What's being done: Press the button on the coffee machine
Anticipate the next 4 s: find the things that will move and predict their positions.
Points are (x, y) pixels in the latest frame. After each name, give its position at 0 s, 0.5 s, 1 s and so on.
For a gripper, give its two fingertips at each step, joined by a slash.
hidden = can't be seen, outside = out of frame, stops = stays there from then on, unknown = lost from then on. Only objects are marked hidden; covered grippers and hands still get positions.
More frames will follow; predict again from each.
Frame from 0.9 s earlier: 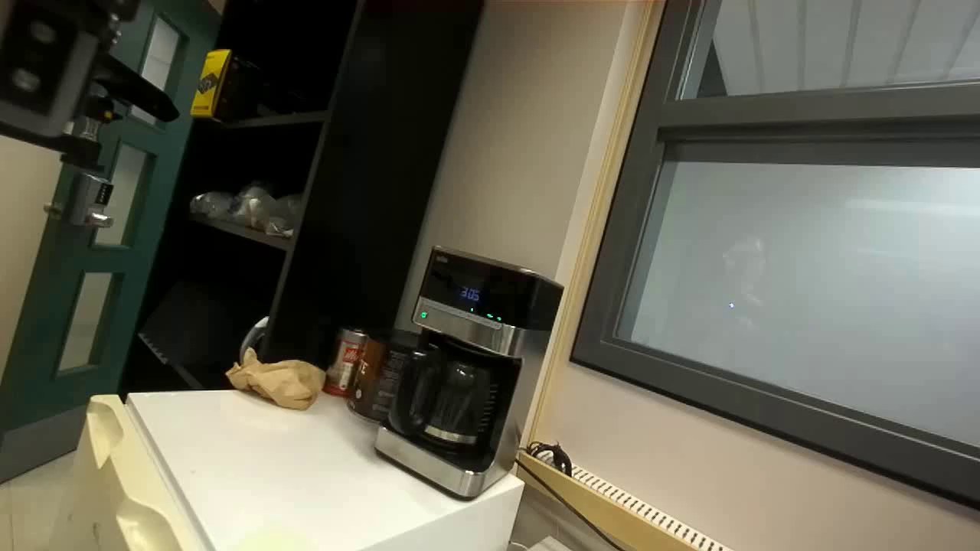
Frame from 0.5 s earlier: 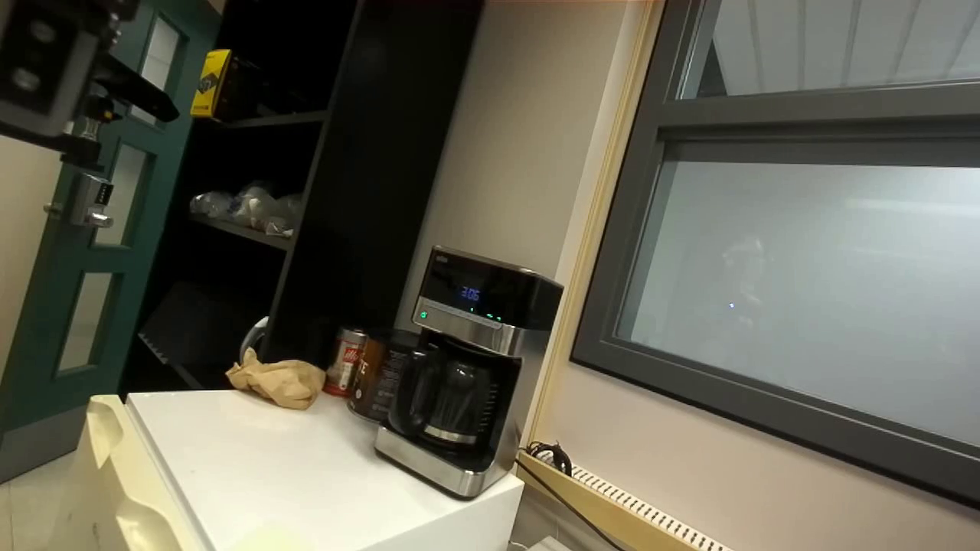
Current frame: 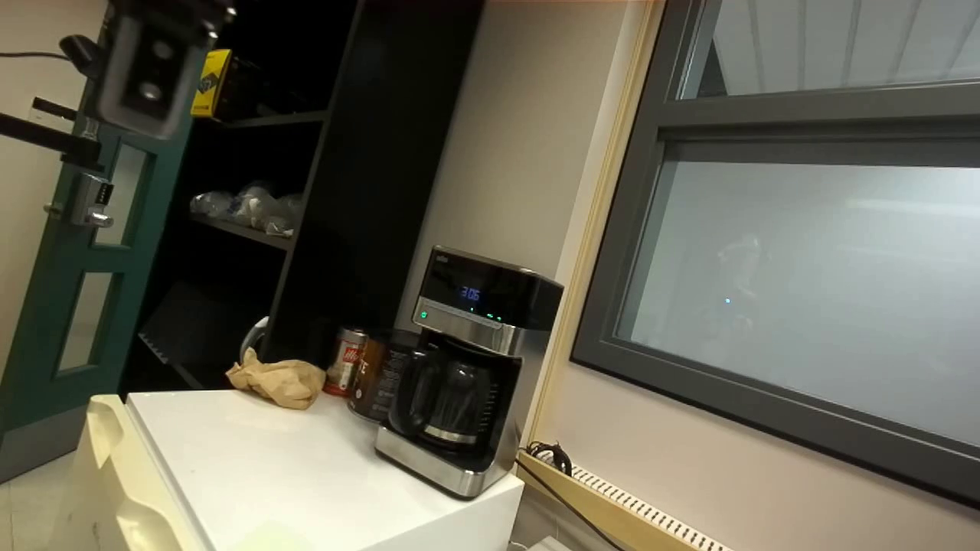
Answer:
gripper: (131, 134)/(115, 132) (393, 179)/(321, 189) (477, 246)/(451, 250) (493, 288)/(493, 288) (493, 316)/(493, 316) (496, 327)/(496, 327) (497, 339)/(497, 339) (486, 338)/(486, 338) (449, 340)/(449, 340)

